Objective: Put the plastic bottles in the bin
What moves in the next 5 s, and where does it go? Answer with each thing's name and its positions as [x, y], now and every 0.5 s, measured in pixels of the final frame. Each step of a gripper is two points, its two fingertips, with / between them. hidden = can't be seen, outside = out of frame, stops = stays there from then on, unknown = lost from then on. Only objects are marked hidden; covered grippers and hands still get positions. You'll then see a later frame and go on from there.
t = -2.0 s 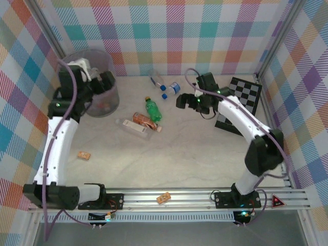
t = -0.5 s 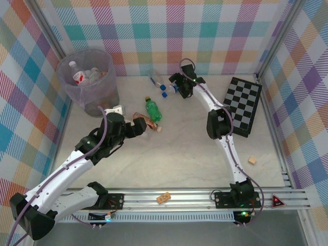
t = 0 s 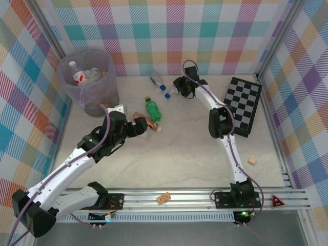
clear Pepsi bottle with blue label: [175, 90] [186, 93] [186, 104] [181, 111] [180, 111] [168, 105] [137, 88] [106, 70] [88, 60] [90, 62] [91, 63]
robot's left gripper: [127, 125]/[144, 121] [135, 124]/[151, 119] [159, 122]/[172, 119] [175, 121]/[187, 118] [180, 118]/[186, 116] [179, 118]/[185, 116] [140, 85]/[147, 82] [90, 59]/[97, 53] [90, 69]/[96, 63] [87, 73]/[98, 63] [79, 66]/[92, 55]
robot's right gripper: [176, 84]/[180, 90] [189, 89]/[194, 94] [181, 98]/[185, 101] [176, 105]/[179, 107] [175, 107]/[178, 109] [176, 101]/[183, 107] [190, 102]/[199, 107] [194, 122]/[205, 126] [197, 127]/[209, 131] stops

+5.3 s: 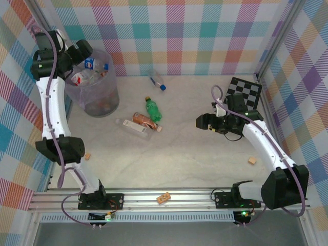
clear bottle with blue cap: [156, 80] [156, 80] [156, 80] [156, 80] [156, 80] hidden hidden hidden hidden hidden [148, 73]
robot's left gripper: [72, 60]/[88, 49] [101, 84]/[119, 78] [127, 114]/[143, 110] [130, 119]/[145, 113] [141, 102]/[155, 95] [149, 88]/[163, 82] [152, 87]/[164, 81] [152, 89]/[161, 83] [152, 88]/[157, 83] [150, 90]/[153, 88] [150, 89]/[153, 88]
robot's right gripper: [196, 125]/[209, 128] [193, 112]/[206, 114] [178, 95]/[190, 94] [161, 89]/[172, 86] [162, 87]/[174, 87] [195, 85]/[208, 87] [191, 99]/[205, 101] [192, 99]/[205, 100] [192, 101]/[205, 102] [193, 101]/[206, 103] [195, 99]/[209, 100]

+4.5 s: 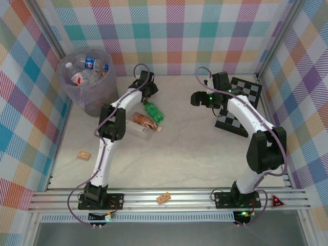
clear bottle with blue cap: hidden [148, 73] [124, 61] [101, 53] [96, 60] [100, 66] [101, 68] stops
green bottle with yellow cap: [153, 111] [153, 111] [155, 110] [158, 108] [161, 106] [164, 104] [166, 103] [167, 102] [167, 100] [167, 99] [171, 96]
robot's left gripper: [150, 91]/[153, 89] [150, 89]/[153, 87] [143, 67]/[148, 66] [92, 73]/[97, 71] [93, 78]/[97, 76] [88, 80]/[101, 75] [84, 76]/[97, 71] [96, 104]/[111, 97] [127, 131]/[140, 123] [128, 129]/[141, 120] [130, 128]/[142, 119]
robot's right gripper: [193, 101]/[206, 103] [196, 99]/[209, 100] [197, 103]/[211, 104] [198, 107]/[211, 108] [198, 112]/[212, 113] [198, 112]/[212, 113] [194, 117]/[208, 116] [179, 115]/[191, 111] [167, 107]/[180, 101] [169, 109]/[179, 105] [173, 110]/[181, 106]

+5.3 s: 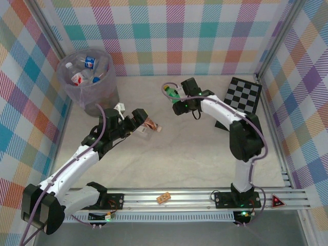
green bottle with yellow cap: [173, 95] [172, 106] [162, 102] [151, 94] [136, 86] [106, 79] [77, 72] [80, 73] [84, 75] stops
robot's left gripper: [136, 124]/[147, 114] [152, 110]/[158, 98] [167, 111]/[172, 102] [165, 110]/[169, 103] [125, 73]/[131, 66] [60, 52]/[69, 43] [67, 65]/[76, 58] [73, 73]/[88, 63] [76, 71]/[84, 65] [77, 76]/[87, 68] [67, 71]/[83, 59]
robot's right gripper: [176, 110]/[185, 106] [176, 121]/[185, 117] [167, 126]/[175, 122] [163, 128]/[176, 122] [172, 127]/[186, 118] [175, 137]/[190, 129] [177, 141]/[191, 133] [176, 141]/[191, 133] [176, 142]/[190, 134] [176, 141]/[191, 133] [172, 138]/[183, 129]

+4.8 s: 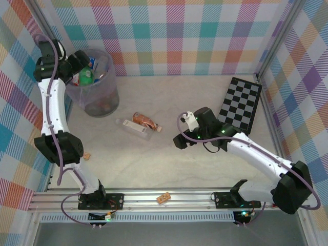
orange-brown bottle with white cap: [146, 122] [146, 122] [146, 122] [148, 122] [154, 121] [160, 120] [163, 120] [143, 101] [91, 71] [60, 64] [67, 71]
robot's left gripper: [70, 71]/[84, 60] [91, 97]/[106, 87] [120, 138]/[131, 128] [121, 140]/[131, 129] [128, 135]/[136, 124] [150, 125]/[158, 114] [159, 116]/[163, 109] [150, 92]/[156, 86] [65, 57]/[73, 49] [40, 59]/[48, 52] [59, 67]/[67, 60]
robot's right gripper: [175, 140]/[188, 132] [165, 133]/[173, 123] [156, 129]/[163, 121] [155, 131]/[160, 125] [164, 130]/[168, 127] [169, 131]/[172, 129] [167, 135]/[170, 133] [165, 129]/[175, 121] [175, 137]/[187, 129] [177, 145]/[190, 138] [177, 147]/[189, 141]

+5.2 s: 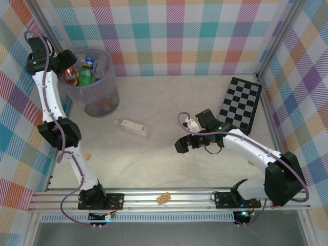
orange-brown bottle with white cap: [70, 74] [71, 75] [76, 77] [75, 79] stops
clear bottle with white label: [133, 127] [133, 127] [133, 127] [133, 127] [133, 127] [133, 127] [134, 127] [137, 124] [142, 119] [148, 115] [152, 111]
robot's left gripper: [60, 69]/[72, 60] [60, 65]/[68, 59] [70, 70]/[76, 66] [67, 72]/[81, 64] [49, 68]/[69, 58] [90, 112]/[101, 98] [103, 125]/[109, 111] [113, 125]/[119, 111] [130, 124]/[134, 110] [149, 122]/[154, 111] [156, 122]/[159, 115]
robot's right gripper: [176, 148]/[189, 143] [174, 148]/[187, 143] [174, 148]/[187, 142] [173, 145]/[185, 138] [157, 140]/[168, 128] [139, 138]/[148, 125] [141, 140]/[147, 130] [145, 138]/[150, 130] [156, 133]/[163, 126] [156, 134]/[163, 127] [157, 131]/[165, 125]

